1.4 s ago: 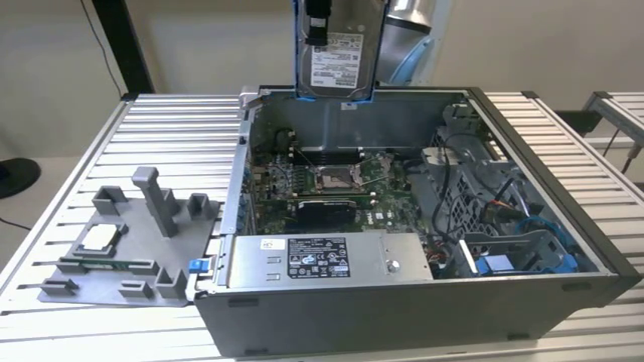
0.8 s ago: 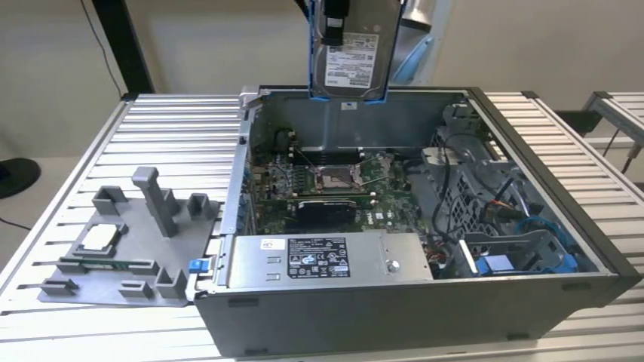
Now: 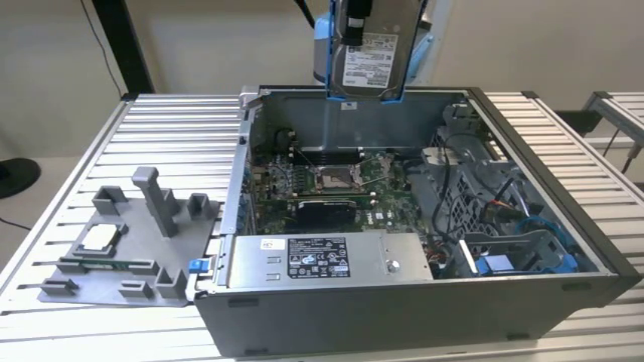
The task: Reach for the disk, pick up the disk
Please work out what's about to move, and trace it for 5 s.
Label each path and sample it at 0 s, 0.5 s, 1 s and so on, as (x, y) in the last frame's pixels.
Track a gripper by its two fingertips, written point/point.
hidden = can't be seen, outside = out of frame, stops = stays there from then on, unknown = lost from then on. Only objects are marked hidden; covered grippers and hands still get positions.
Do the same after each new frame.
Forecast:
hard disk in blue caddy: (373, 42) (385, 42) (396, 42) (407, 42) (418, 41) (432, 41) (444, 40) (459, 40) (467, 40) (474, 40) (478, 40)
gripper: (363, 37)/(363, 37) (375, 37)/(375, 37) (386, 37)/(386, 37) (398, 37)/(398, 37) (409, 36)/(409, 36) (421, 36)/(421, 36) (434, 36)/(434, 36) (448, 36)/(448, 36) (460, 36)/(460, 36) (469, 36)/(469, 36) (470, 36)/(470, 36)

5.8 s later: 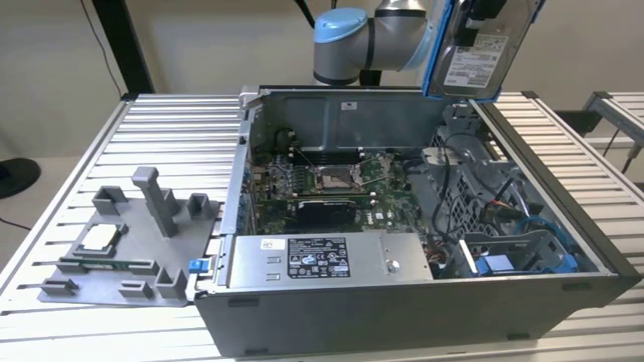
hard disk in blue caddy: (480, 40) (481, 41) (483, 42) (487, 44) (490, 46) (494, 48) (498, 52) (502, 55) (505, 58) (509, 61) (513, 63)
gripper: (470, 36)/(470, 36) (471, 37)/(471, 37) (473, 39)/(473, 39) (476, 41)/(476, 41) (479, 44)/(479, 44) (482, 46)/(482, 46) (486, 50)/(486, 50) (489, 53)/(489, 53) (493, 56)/(493, 56) (496, 59)/(496, 59) (500, 62)/(500, 62)

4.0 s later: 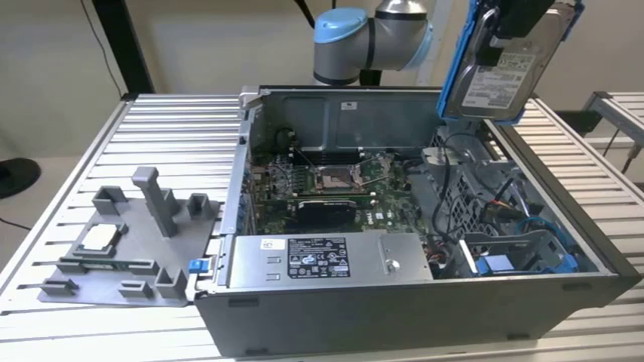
hard disk in blue caddy: (505, 58) (509, 61) (513, 63) (517, 66) (521, 68) (527, 73) (534, 78) (541, 84) (547, 91) (553, 97) (558, 104)
gripper: (493, 56)/(493, 56) (496, 59)/(496, 59) (500, 62)/(500, 62) (503, 65)/(503, 65) (507, 68)/(507, 68) (512, 73)/(512, 73) (519, 81)/(519, 81) (525, 87)/(525, 87) (530, 94)/(530, 94) (536, 102)/(536, 102) (542, 110)/(542, 110)

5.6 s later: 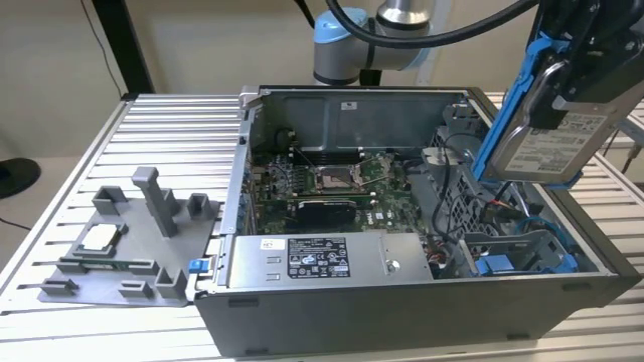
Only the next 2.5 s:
hard disk in blue caddy: (563, 111) (570, 122) (576, 132) (580, 141) (581, 146) (582, 150)
gripper: (551, 120)/(551, 120) (558, 129)/(558, 129) (568, 142)/(568, 142) (571, 149)/(571, 149) (573, 154)/(573, 154) (574, 158)/(574, 158)

